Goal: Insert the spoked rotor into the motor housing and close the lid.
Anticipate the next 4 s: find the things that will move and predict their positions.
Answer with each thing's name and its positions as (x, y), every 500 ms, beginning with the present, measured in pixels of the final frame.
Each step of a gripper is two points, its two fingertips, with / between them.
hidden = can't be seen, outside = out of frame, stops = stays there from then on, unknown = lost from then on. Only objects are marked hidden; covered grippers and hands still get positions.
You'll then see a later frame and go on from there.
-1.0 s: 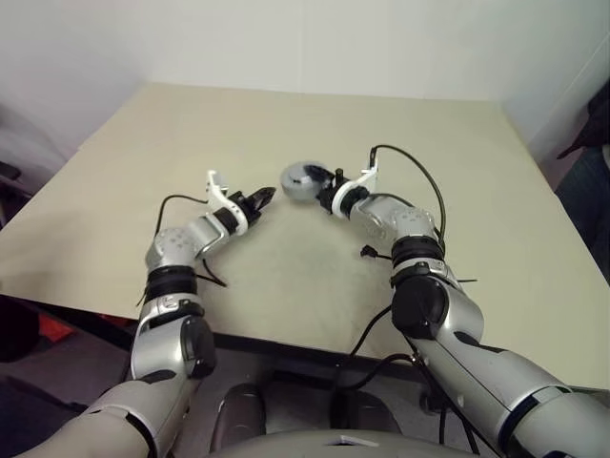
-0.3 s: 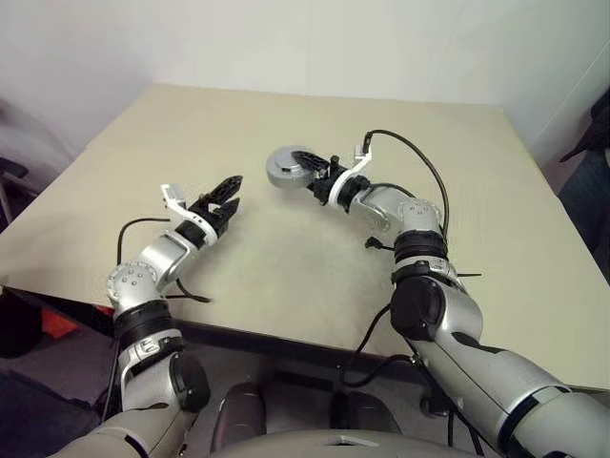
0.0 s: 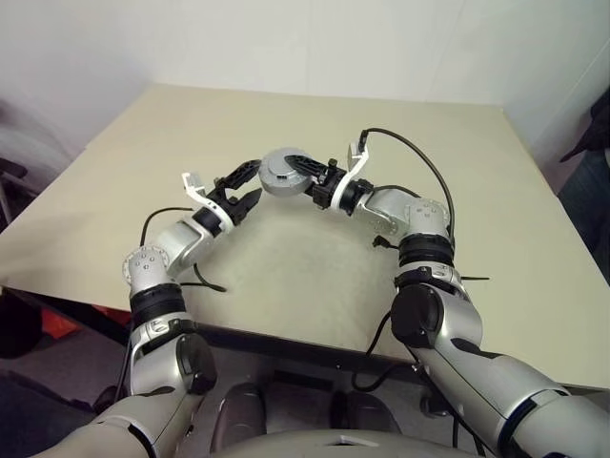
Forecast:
round silver motor housing: (286, 172) (284, 179) (288, 174) (248, 188) (209, 203) (200, 212) (195, 222) (204, 224) (192, 226)
left gripper: (261, 160)/(262, 188) (279, 156)/(275, 189) (276, 163)/(274, 188) (237, 178)/(237, 200) (198, 194)/(201, 212) (188, 199)/(192, 221) (186, 214)/(187, 239) (246, 236)/(235, 241) (268, 222)/(239, 212)
right gripper: (284, 157)/(288, 182) (281, 165)/(286, 189) (284, 160)/(288, 184) (296, 156)/(303, 181) (307, 151)/(317, 177) (308, 154)/(319, 180) (307, 159)/(318, 185) (312, 176)/(315, 182) (359, 244)/(373, 217)

